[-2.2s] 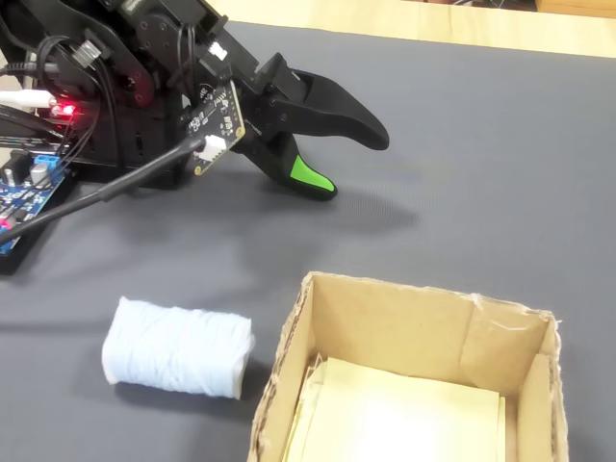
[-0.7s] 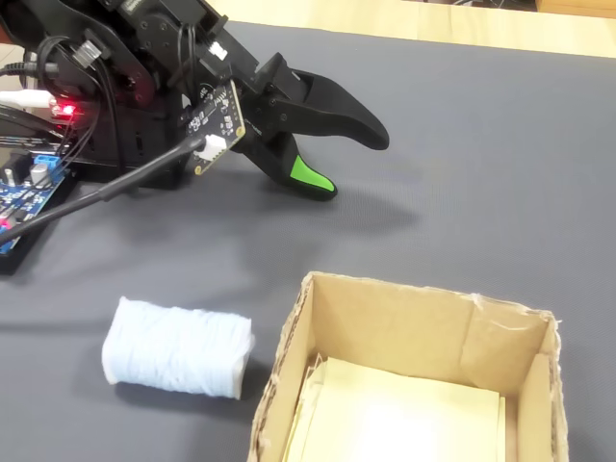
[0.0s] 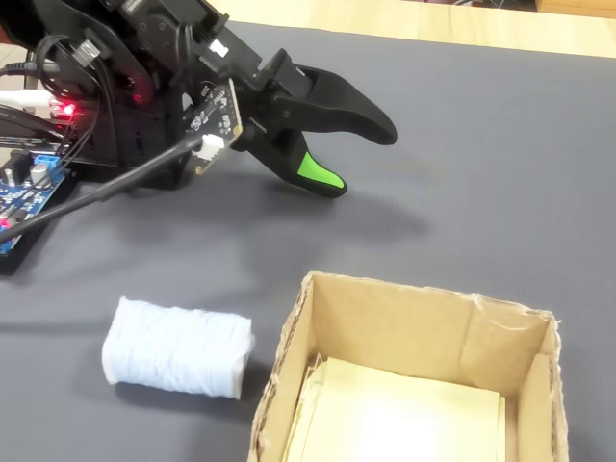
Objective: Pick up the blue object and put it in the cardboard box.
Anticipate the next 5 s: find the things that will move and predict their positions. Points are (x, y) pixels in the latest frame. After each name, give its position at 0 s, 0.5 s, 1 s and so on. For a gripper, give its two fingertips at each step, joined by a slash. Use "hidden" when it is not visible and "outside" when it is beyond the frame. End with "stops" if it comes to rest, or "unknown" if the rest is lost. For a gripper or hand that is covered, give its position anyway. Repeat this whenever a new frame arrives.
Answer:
light blue yarn spool: (178, 348) (178, 348) (178, 348) (178, 348) (178, 348) (175, 353) (167, 369) (170, 383) stops
black robot gripper: (392, 140)/(343, 191) (369, 176)/(336, 212) (353, 188)/(336, 219) (239, 233)/(236, 228) (205, 271)/(206, 254) (208, 346)/(206, 310) (190, 371)/(191, 331) (192, 338)/(195, 328) (199, 336)/(200, 318) (195, 357)/(198, 327) (183, 382)/(191, 350)

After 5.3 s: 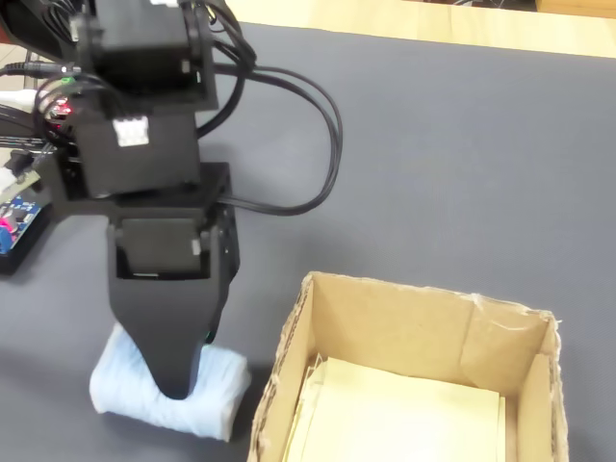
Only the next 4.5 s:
light blue yarn spool: (169, 382) (168, 363) (176, 339) (201, 278) (364, 199) (414, 369) (362, 393) (367, 392) stops
black robot gripper: (176, 396)/(187, 362) (173, 410)/(184, 363) (191, 376)/(201, 346) (227, 290)/(228, 299) (405, 159)/(387, 216) (421, 198)/(389, 258) (452, 136)/(417, 206) (436, 97)/(396, 166) (407, 122)/(362, 179) (388, 141)/(339, 190)

